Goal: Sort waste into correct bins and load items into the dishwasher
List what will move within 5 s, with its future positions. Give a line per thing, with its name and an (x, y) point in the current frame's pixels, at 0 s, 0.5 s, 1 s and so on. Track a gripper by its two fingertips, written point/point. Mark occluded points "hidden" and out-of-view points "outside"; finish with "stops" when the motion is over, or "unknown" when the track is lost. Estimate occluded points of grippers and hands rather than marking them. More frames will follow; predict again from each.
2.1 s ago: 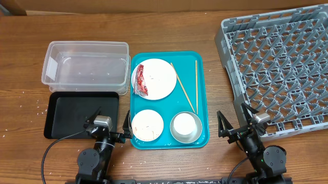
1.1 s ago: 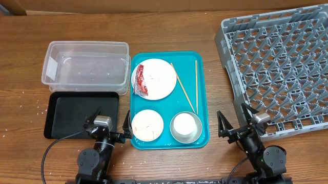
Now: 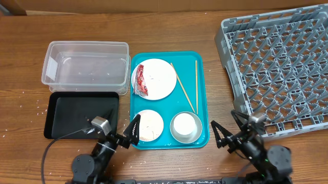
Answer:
white cup: (184, 124) (184, 124) (184, 124) (185, 120) (187, 114) (186, 113) (186, 114) (220, 103) (272, 94) (276, 104) (273, 106)
robot's left gripper: (116, 106)/(138, 115) (116, 113)/(141, 110) (160, 125)/(179, 128) (174, 123)/(174, 123) (175, 107)/(175, 107) (178, 108)/(178, 108) (178, 108)/(178, 108) (173, 106)/(179, 108) (166, 110)/(176, 110) (165, 110)/(176, 111) (161, 115)/(173, 115)
robot's right gripper: (213, 122)/(232, 111) (223, 108)/(248, 106) (219, 104)/(242, 106) (219, 105)/(242, 108) (211, 111)/(228, 108) (184, 128)/(192, 114) (188, 126)/(194, 114) (222, 106)/(236, 105) (273, 95)/(287, 106) (273, 95)/(293, 112) (265, 80)/(287, 98)

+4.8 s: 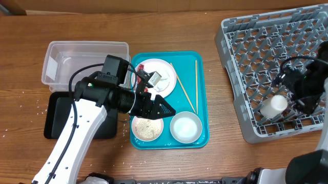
small pale pink bowl: (147, 125) (147, 125) (146, 125) (136, 121) (114, 115) (106, 111) (99, 107) (111, 110) (132, 120) (147, 125) (147, 125)
white rice: (147, 127) (147, 127) (146, 127) (135, 124) (109, 121) (101, 125) (97, 124) stops
robot's left gripper: (163, 113)/(175, 113) (149, 125)/(165, 126) (157, 121)/(165, 120) (156, 122)/(156, 122) (118, 109)/(118, 109) (103, 102)/(103, 102) (91, 101)/(91, 101) (103, 104)/(103, 104) (147, 119)/(147, 119) (150, 108)/(172, 108) (150, 76)/(169, 76)
robot's right gripper: (271, 85)/(293, 105) (236, 91)/(260, 99) (219, 99)/(244, 103) (220, 99)/(244, 103) (220, 100)/(244, 103) (220, 100)/(244, 104) (220, 100)/(244, 104) (220, 100)/(244, 104) (220, 97)/(245, 101) stops

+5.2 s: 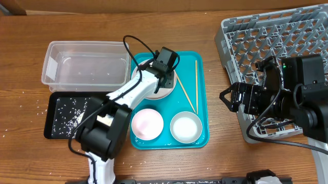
red wrapper: hidden (142, 83) (142, 83) (142, 83) (128, 79) (114, 74) (102, 71) (94, 72) (88, 73) stops
robot's left gripper: (158, 80)/(166, 80) (139, 61)/(139, 61) (131, 67)/(146, 67) (148, 87)/(148, 87) (136, 76)/(151, 75) (139, 70)/(139, 70) (91, 73)/(110, 67) (105, 77)/(128, 74) (119, 94)/(143, 95) (103, 112)/(139, 114) (112, 109)/(147, 111)

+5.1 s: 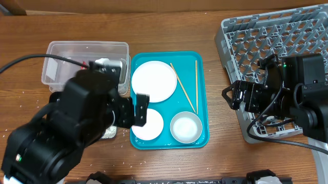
wooden chopstick: (182, 87) (182, 87) (182, 87) (182, 87) (182, 87) (182, 87) (182, 87) (182, 87) (196, 69) hidden hidden
robot's left gripper: (113, 94)/(148, 98) (100, 82)/(134, 99) (113, 106)/(140, 122) (119, 111)/(143, 126) stops
robot's right gripper: (223, 94)/(250, 98) (223, 94)/(250, 98) (223, 94)/(250, 98) (223, 94)/(250, 98) (223, 94)/(250, 98) (213, 87)/(233, 88) (184, 93)/(196, 92) (185, 99)/(191, 97) (194, 90)/(194, 90) (242, 61)/(242, 61) (246, 78)/(255, 76)

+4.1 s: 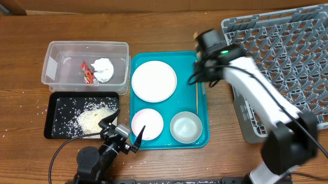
wooden chopstick: (196, 87) (196, 87) (196, 87) (196, 87) (196, 87) (196, 87) (211, 84) (228, 81) (243, 78) stops
robot's right gripper: (203, 75)/(203, 75) (246, 70)/(246, 70) (245, 81)/(254, 79) (191, 80)/(201, 79) (195, 92)/(200, 92) (197, 95)/(198, 95) (241, 60)/(241, 60) (243, 71)/(251, 69) (209, 89)/(214, 87) (196, 119)/(205, 118) (199, 127)/(200, 127)

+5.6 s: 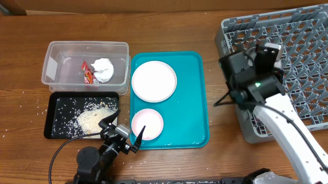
small pale pink bowl: (147, 125) (147, 125) (147, 125) (147, 125) (147, 125) (147, 125) (147, 125) (147, 125) (147, 125) (166, 113) (213, 79)
grey bowl: (268, 65) (274, 75) (273, 74) (271, 73) (268, 75) (263, 80) (258, 84) (254, 86) stops
robot's right gripper: (277, 72)/(277, 72) (282, 82)/(282, 82) (285, 79)/(285, 80) (278, 80)/(278, 80) (281, 75)/(281, 75) (282, 79)/(282, 79) (254, 91)/(266, 90) (163, 108)/(179, 107) (161, 125)/(169, 125) (185, 115)/(185, 115) (269, 40)/(269, 40)

